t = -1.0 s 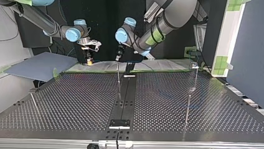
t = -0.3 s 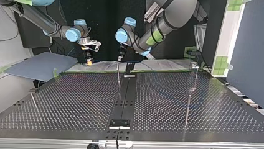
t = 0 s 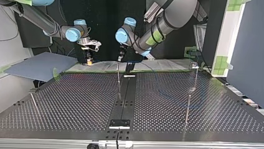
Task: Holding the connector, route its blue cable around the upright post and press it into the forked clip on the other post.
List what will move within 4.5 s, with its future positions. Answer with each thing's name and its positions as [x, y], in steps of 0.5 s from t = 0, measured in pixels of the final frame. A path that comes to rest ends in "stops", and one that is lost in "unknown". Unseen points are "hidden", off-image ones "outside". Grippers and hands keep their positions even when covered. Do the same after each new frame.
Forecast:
robot's left gripper: [120, 58] [120, 57] [118, 56] [123, 52] [126, 48] [129, 47] [134, 44] [139, 38] [142, 34] [143, 35]

